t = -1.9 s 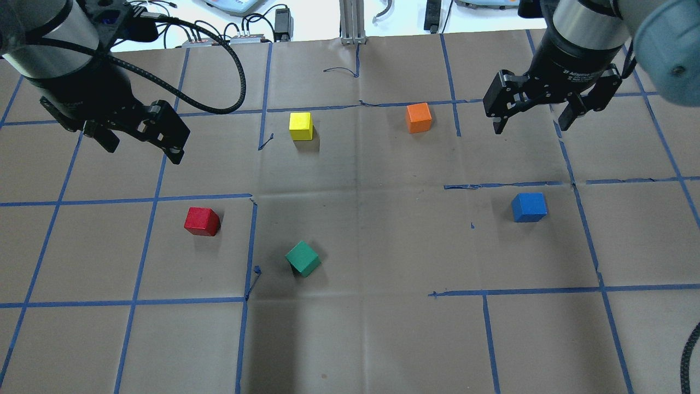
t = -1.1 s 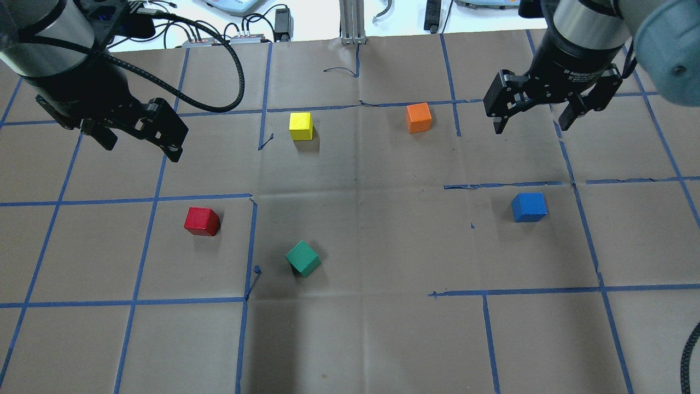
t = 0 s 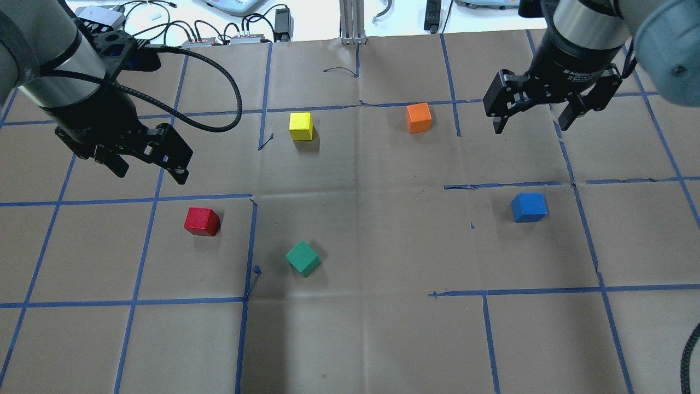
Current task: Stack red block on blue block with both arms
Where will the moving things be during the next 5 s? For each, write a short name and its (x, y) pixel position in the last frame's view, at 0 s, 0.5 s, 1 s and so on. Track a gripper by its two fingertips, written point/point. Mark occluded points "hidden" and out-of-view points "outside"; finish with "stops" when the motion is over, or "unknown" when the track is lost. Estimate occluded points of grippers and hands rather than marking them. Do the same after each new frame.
red block: (201, 221) (201, 221) (201, 221) (201, 221) (201, 222) (200, 223) (200, 223) (199, 223) (197, 222) (220, 200) (286, 167)
robot's left gripper: (128, 174)/(183, 180) (129, 183)/(178, 187) (155, 190)/(197, 196) (169, 192)/(208, 200) (170, 210)/(205, 216) (174, 215)/(208, 220) (179, 217)/(213, 221) (182, 220)/(215, 224) (189, 224)/(212, 226) (209, 205)/(230, 205) (274, 170)/(297, 169)

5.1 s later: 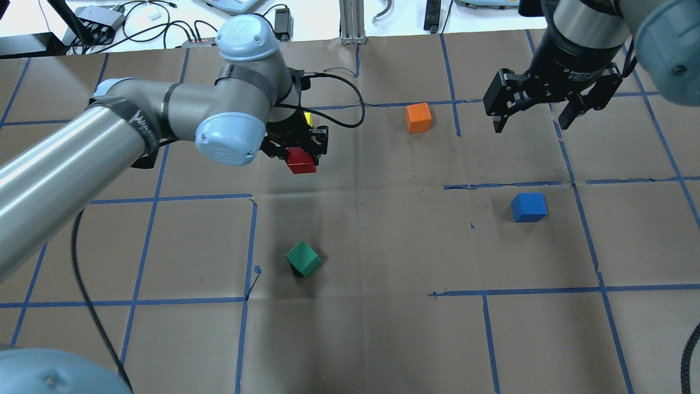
red block: (301, 160) (351, 164) (366, 177) (370, 182) stops
robot's left gripper: (290, 164)/(314, 163) (342, 167)/(364, 166) (355, 181)/(377, 179) (355, 186)/(380, 185) (349, 170)/(388, 167) (303, 138)/(350, 135) (194, 125)/(248, 125) (106, 135)/(165, 136) (75, 135)/(138, 139) (77, 138)/(140, 141) (95, 146)/(156, 145)
robot's right gripper: (499, 127)/(559, 125) (499, 127)/(559, 125) (499, 127)/(559, 125) (499, 127)/(559, 125) (499, 127)/(559, 125) (499, 128)/(559, 126) (491, 127)/(550, 127) (461, 131)/(518, 129) (400, 142)/(453, 140) (351, 139)/(400, 139) (335, 147)/(379, 147)

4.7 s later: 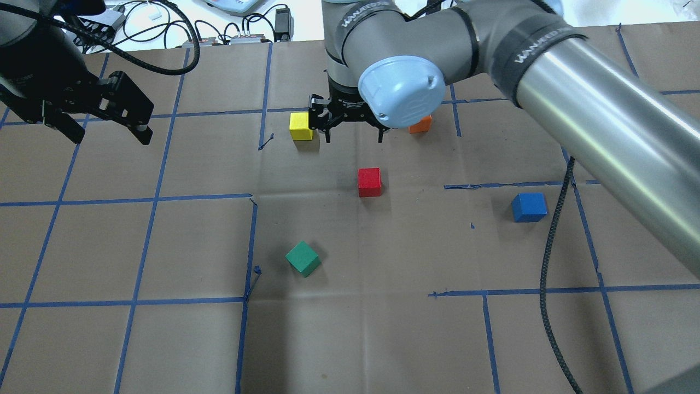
red block: (370, 182) (370, 182) (370, 182) (370, 182) (370, 182) (370, 183) (371, 184) (366, 152) (412, 141) (468, 135) (514, 139)
robot's left gripper: (84, 139)/(146, 140) (97, 151)/(157, 149) (120, 155)/(181, 153) (135, 155)/(196, 153) (136, 161)/(197, 160) stops
robot's right gripper: (334, 138)/(381, 138) (341, 156)/(384, 156) (348, 168)/(388, 170) (351, 178)/(390, 181) (352, 175)/(388, 179) (361, 176)/(388, 179) (362, 180)/(384, 182) (358, 153)/(381, 156) (364, 118)/(390, 120) (425, 115)/(453, 116) (519, 142)/(549, 141)

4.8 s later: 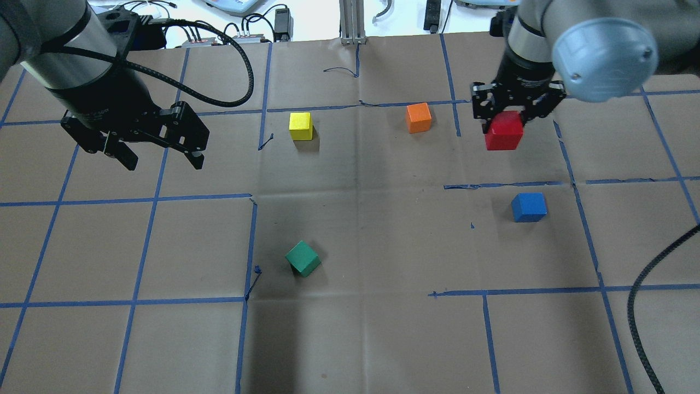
red block: (504, 130) (531, 157) (556, 182) (548, 184) (542, 185) (540, 188) (540, 192) stops
robot's right gripper: (488, 129)/(517, 129) (546, 164)/(575, 164) (539, 177)/(567, 177) (530, 183)/(557, 182) (527, 183)/(552, 183) (526, 184)/(551, 183) (524, 192)/(549, 190) stops

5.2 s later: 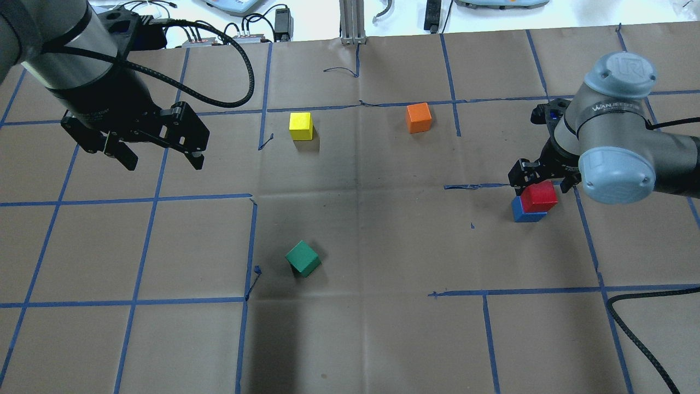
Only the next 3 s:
robot's left gripper: (138, 166)/(199, 164) (138, 166)/(199, 164) (138, 166)/(199, 164) (137, 166)/(198, 165) (134, 167)/(196, 166) (136, 162)/(196, 161) (137, 146)/(195, 144)
robot's right gripper: (521, 191)/(559, 189) (531, 172)/(577, 170) (536, 135)/(591, 134) (500, 130)/(558, 127) (499, 120)/(557, 117) stops

